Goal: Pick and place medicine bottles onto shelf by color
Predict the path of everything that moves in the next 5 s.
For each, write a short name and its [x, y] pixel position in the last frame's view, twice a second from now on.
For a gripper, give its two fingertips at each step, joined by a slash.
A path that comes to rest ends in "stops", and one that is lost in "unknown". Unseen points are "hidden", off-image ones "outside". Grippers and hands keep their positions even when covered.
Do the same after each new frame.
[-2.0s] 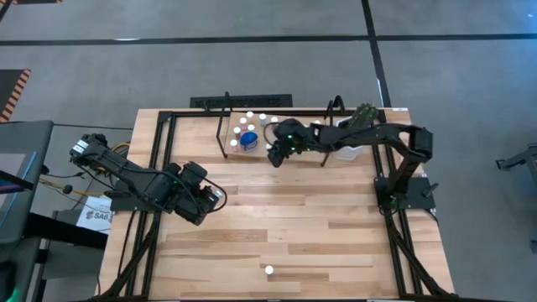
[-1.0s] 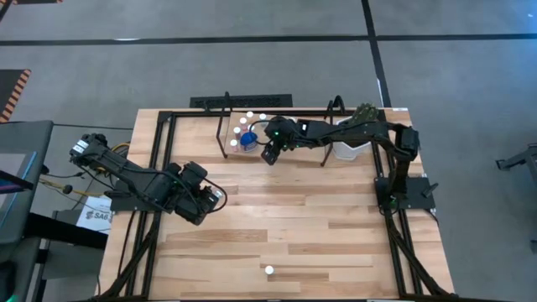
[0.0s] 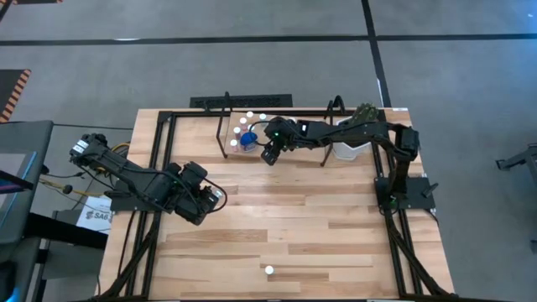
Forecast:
robot's right gripper: [265, 148]/[272, 140] [264, 149]/[271, 140] [265, 150]/[272, 141] [266, 149]/[272, 142] [265, 147]/[269, 142] [264, 142]/[269, 137] [261, 136]/[265, 131] [264, 131]/[268, 125] [261, 133]/[265, 128] [262, 132]/[266, 126] [262, 131]/[268, 123]

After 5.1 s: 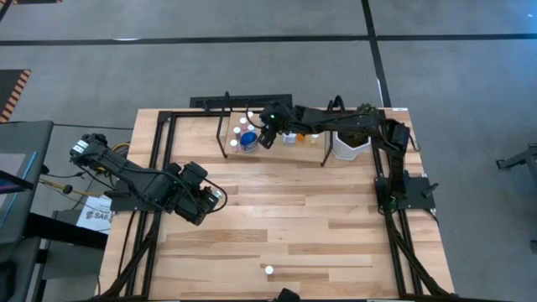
teal medicine bottle: [216, 195] [217, 199] hidden hidden hidden hidden [231, 199] [256, 218] [257, 221] [259, 219] [261, 219]
robot's left gripper: [200, 179]/[210, 187] [204, 186]/[213, 195] [208, 203]/[215, 212] [200, 198]/[206, 208] [206, 194]/[214, 201] [206, 198]/[213, 205] [225, 201]/[228, 204] [255, 221]/[255, 225] [255, 224]/[256, 229] [258, 220]/[258, 226] [260, 220]/[260, 225]
robot's right gripper: [261, 130]/[267, 121] [271, 136]/[276, 125] [294, 169]/[296, 156] [303, 174]/[309, 163] [301, 172]/[306, 161] [301, 172]/[306, 161] [293, 175]/[296, 163] [269, 203]/[267, 189] [267, 218]/[263, 203] [267, 226]/[261, 211] [264, 226]/[258, 212]

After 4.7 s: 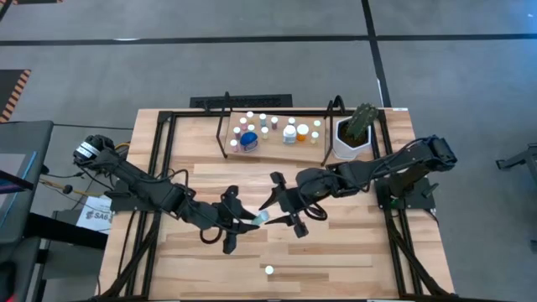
teal medicine bottle: [260, 218] [261, 219] [269, 193] [276, 168] hidden hidden hidden hidden [274, 146] stops
robot's left gripper: [259, 219]/[259, 224] [260, 220]/[260, 225] [260, 217]/[260, 223] [259, 206]/[261, 218] [253, 204]/[257, 216] [253, 202]/[257, 213] [254, 198]/[258, 209] [254, 198]/[259, 209] [253, 198]/[258, 209] [252, 202]/[256, 213] [245, 221]/[248, 232]
robot's right gripper: [266, 225]/[261, 211] [263, 224]/[258, 213] [263, 221]/[260, 214] [275, 181]/[274, 173] [274, 153]/[277, 148] [274, 152]/[276, 147] [274, 149]/[276, 144] [273, 151]/[278, 142] [286, 152]/[291, 142] [290, 228]/[288, 215] [278, 276]/[274, 263]

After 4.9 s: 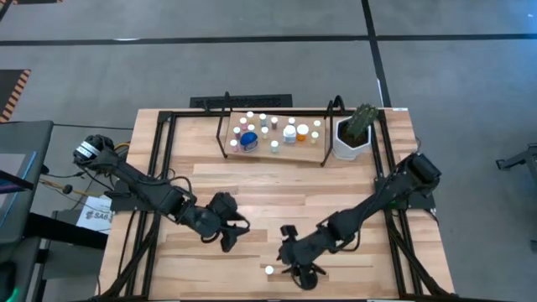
coral pink medicine bottle: [269, 269] [269, 269] [269, 269] [269, 269] [269, 269] [269, 269] [269, 269] [269, 269] [267, 267] [267, 258] [274, 218]
robot's left gripper: [247, 216]/[251, 227] [239, 232]/[242, 243] [238, 233]/[241, 244] [238, 233]/[241, 244] [238, 233]/[241, 244] [238, 232]/[241, 243] [238, 232]/[241, 243] [238, 232]/[241, 243] [237, 232]/[241, 243] [237, 232]/[240, 243] [238, 228]/[242, 239]
robot's right gripper: [281, 272]/[277, 258] [266, 278]/[261, 265] [268, 267]/[264, 255] [266, 276]/[262, 264] [271, 273]/[267, 261] [272, 274]/[268, 262] [270, 276]/[266, 263] [270, 277]/[266, 265] [266, 279]/[263, 267] [268, 273]/[266, 265] [269, 242]/[267, 234]

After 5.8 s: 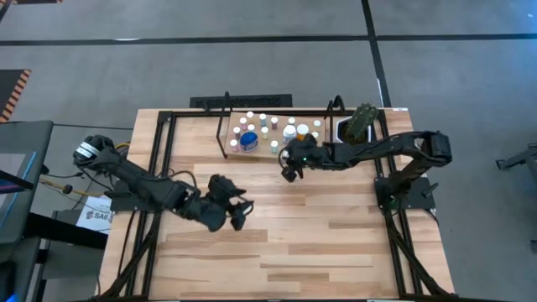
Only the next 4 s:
robot's left gripper: [246, 194]/[253, 203] [249, 173]/[256, 182] [250, 171]/[257, 180] [250, 172]/[257, 181] [249, 173]/[255, 183] [222, 158]/[227, 168] [209, 169]/[211, 180] [212, 174]/[212, 186] [212, 173]/[214, 183]
robot's right gripper: [282, 159]/[285, 154] [286, 148]/[291, 145] [286, 149]/[291, 146] [284, 150]/[293, 144] [290, 151]/[301, 143] [302, 165]/[310, 153] [301, 191]/[305, 178] [306, 190]/[309, 178] [312, 190]/[315, 178]

